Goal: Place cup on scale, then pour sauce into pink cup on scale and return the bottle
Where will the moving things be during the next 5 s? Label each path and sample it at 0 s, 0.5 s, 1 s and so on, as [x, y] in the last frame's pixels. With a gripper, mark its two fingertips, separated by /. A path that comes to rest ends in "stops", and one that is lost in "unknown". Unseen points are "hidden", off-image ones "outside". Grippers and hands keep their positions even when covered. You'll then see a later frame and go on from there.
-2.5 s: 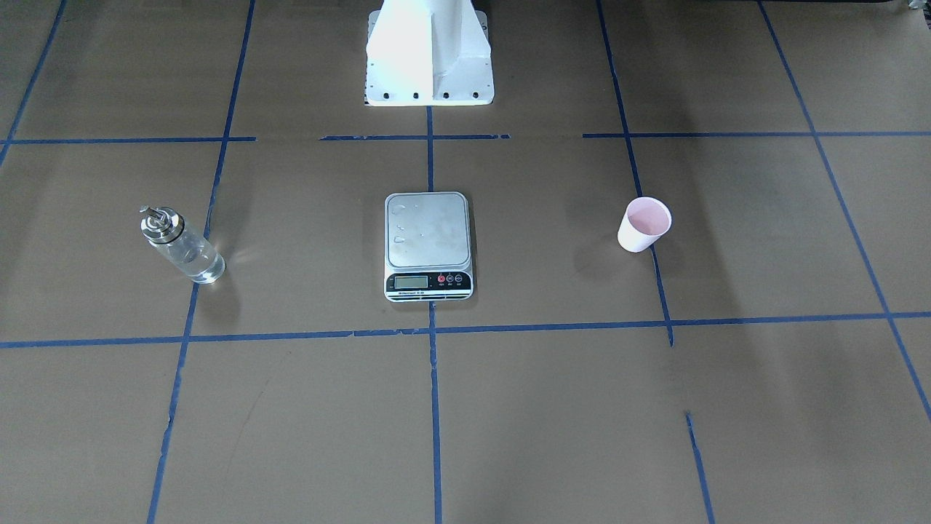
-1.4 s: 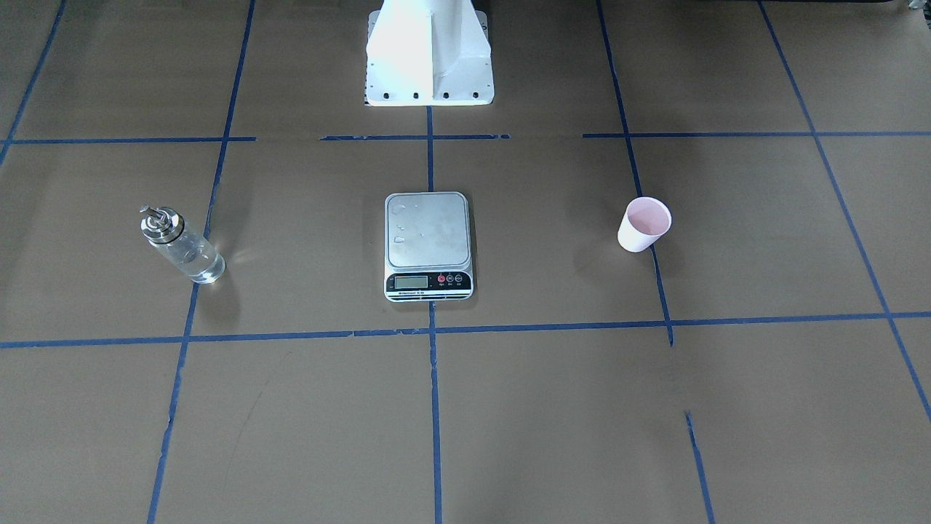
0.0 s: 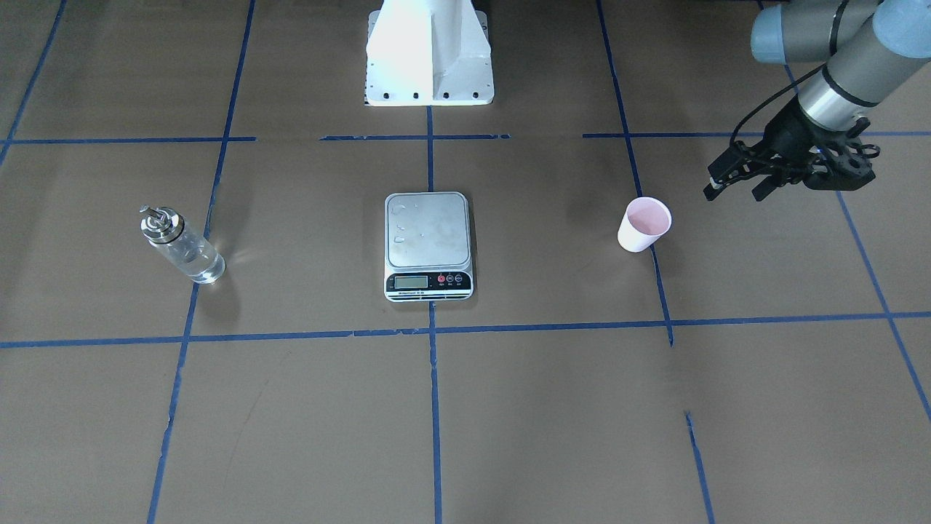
pink cup: [643, 224] [643, 224] [643, 224] [643, 224] [643, 224] [631, 221] [596, 213] [562, 204] [522, 207] [479, 218] [436, 229]
robot's left gripper: [753, 197]/[707, 196] [699, 204]/[658, 207] [694, 216]/[653, 220] [692, 218]/[653, 222] [683, 215]/[646, 219] [672, 218]/[646, 220] [658, 209]/[657, 210] [603, 190]/[602, 190] [517, 208]/[515, 209] [458, 218]/[456, 219] [452, 220]/[450, 220]

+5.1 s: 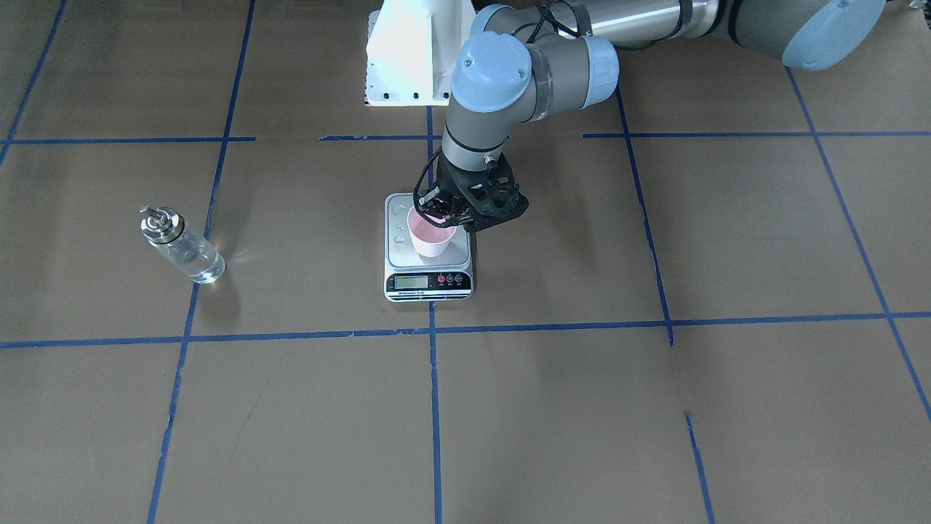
robot's left gripper: [452, 219]/[450, 219] [446, 209]/[444, 210] [457, 206]/[444, 210] [491, 171]/[441, 179] [549, 162]/[493, 166] [620, 170]/[561, 169] [677, 177]/[616, 174] [688, 179]/[627, 177] [717, 183]/[655, 178] [765, 186]/[701, 178] [813, 190]/[746, 181]
robot's right gripper: outside outside outside outside outside [39, 98]/outside [101, 102]/[39, 111] [170, 132]/[109, 136] [196, 167]/[140, 170] [187, 185]/[130, 190] [199, 197]/[142, 202]

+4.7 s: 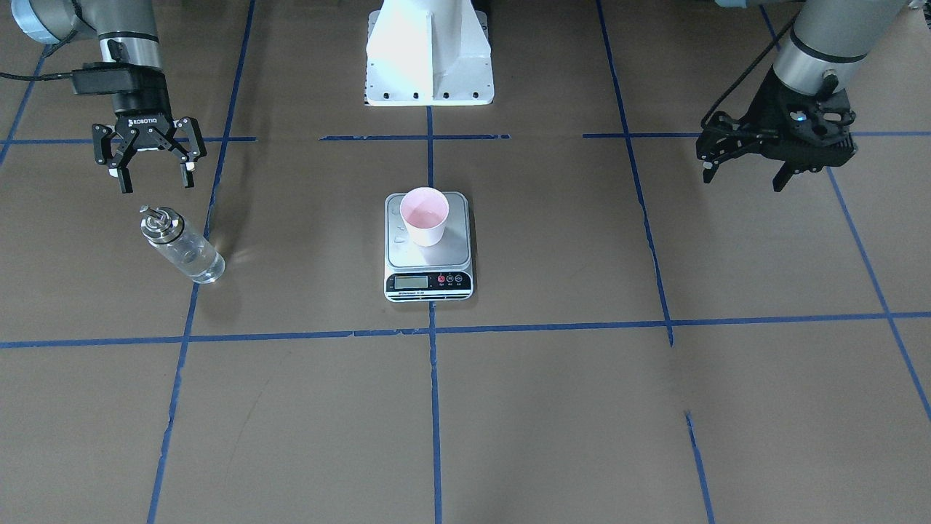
clear glass bottle with metal spout: [183, 246] [183, 246] [183, 246] [183, 246] [183, 246] [184, 246] [187, 248] [190, 250] [195, 251] [215, 241] [235, 231]
robot's left gripper: [773, 187]/[709, 179] [823, 191]/[756, 182] [833, 197]/[766, 188] [836, 198]/[769, 190] [836, 199]/[769, 190] [835, 199]/[768, 190] [835, 199]/[768, 190] [835, 199]/[768, 190] [836, 198]/[768, 189] [839, 198]/[772, 189] [845, 198]/[777, 189]
robot's right gripper: [188, 188]/[131, 192] [200, 200]/[143, 204] [211, 212]/[155, 216] [207, 221]/[149, 224] [220, 237]/[162, 239] [212, 246]/[153, 247] [211, 249]/[152, 251] [213, 253]/[157, 255] [219, 264]/[175, 267] [230, 259]/[184, 264] [263, 247]/[214, 251]

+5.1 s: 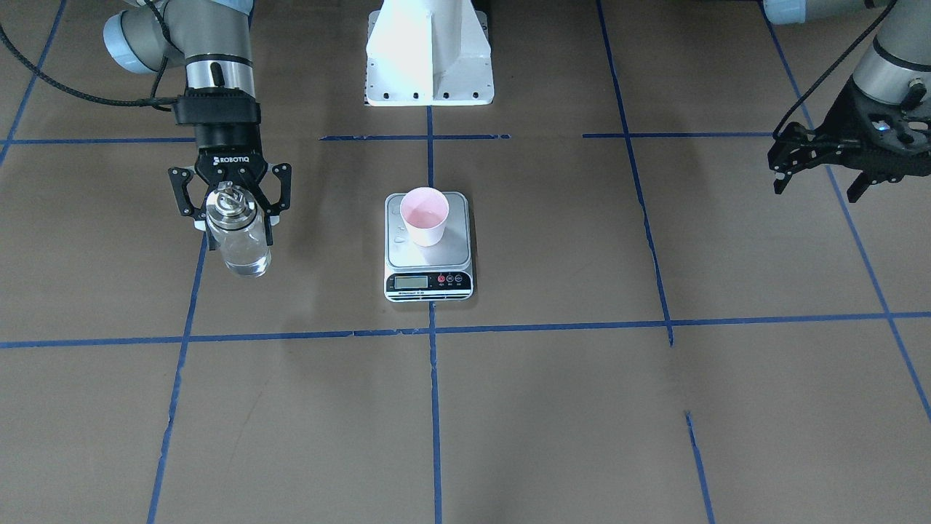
clear glass bottle with metal spout: [237, 230] [260, 235] [280, 236] [291, 228] [299, 217] [307, 208] [313, 206] stops
robot's left gripper: [847, 198]/[779, 190] [919, 198]/[846, 183] outside outside outside stops
robot's right gripper: [266, 246]/[216, 250] [281, 252]/[233, 253] [303, 252]/[262, 249] [308, 254]/[275, 244] [318, 236]/[294, 220] [315, 227]/[300, 208] [312, 226]/[303, 206] [321, 224]/[316, 204] [326, 222]/[323, 202] [322, 225]/[319, 205] [320, 228]/[317, 208]

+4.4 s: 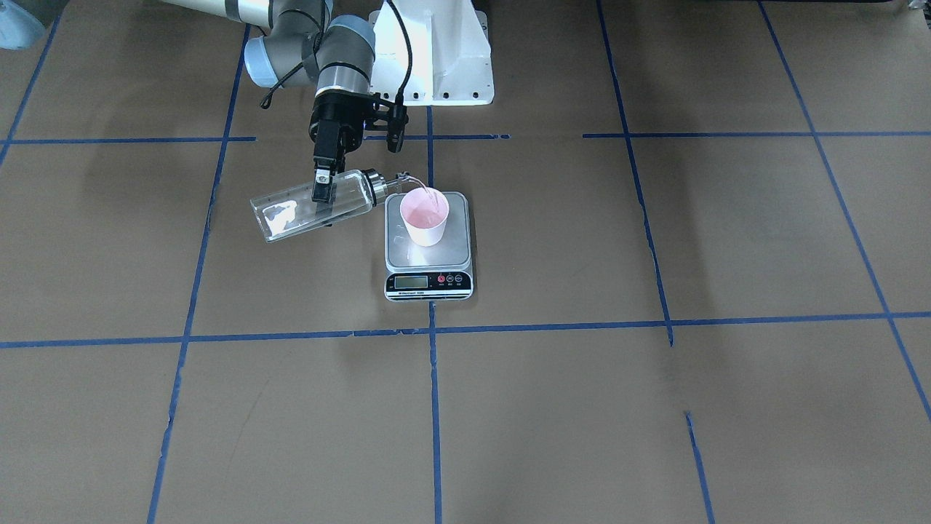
clear glass bottle with metal spout: [319, 204] [318, 205] [317, 207] [319, 207] [320, 208] [322, 208] [325, 208] [286, 212] [230, 218] [201, 229] [179, 242]
robot's right gripper: [323, 224]/[320, 204] [320, 227]/[317, 207] [321, 228]/[317, 208] [323, 228]/[316, 208] [327, 229]/[316, 209] [341, 226]/[317, 210] [344, 224]/[309, 216] [322, 222]/[280, 223] [252, 233]/[208, 233] [228, 250]/[188, 247] [199, 258]/[159, 253]

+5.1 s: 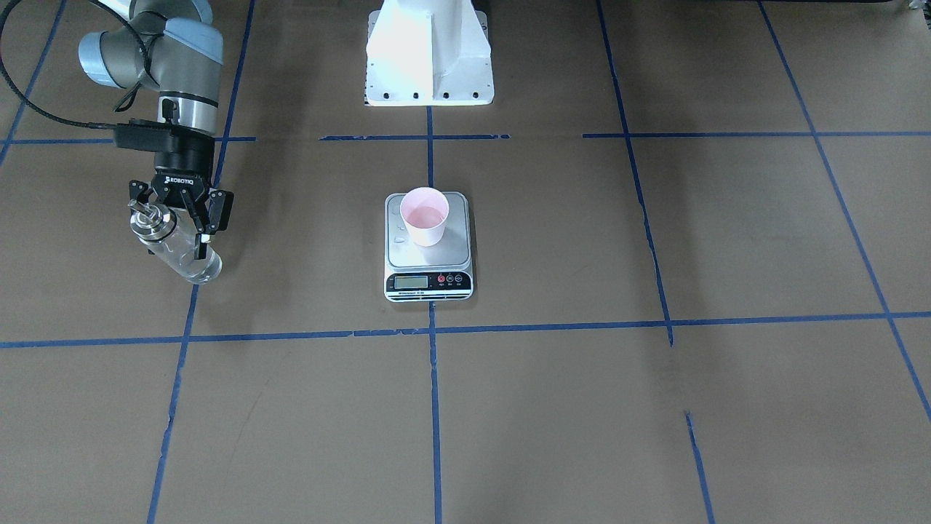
robot's right gripper: [197, 258]/[157, 253] [193, 261]/[153, 255] [192, 264]/[152, 258] [194, 263]/[155, 258] [195, 263]/[156, 257] [195, 262]/[156, 257] [203, 259]/[150, 251] [203, 257]/[148, 249] [204, 235]/[149, 229] [193, 199]/[134, 191] [165, 145]/[95, 132]

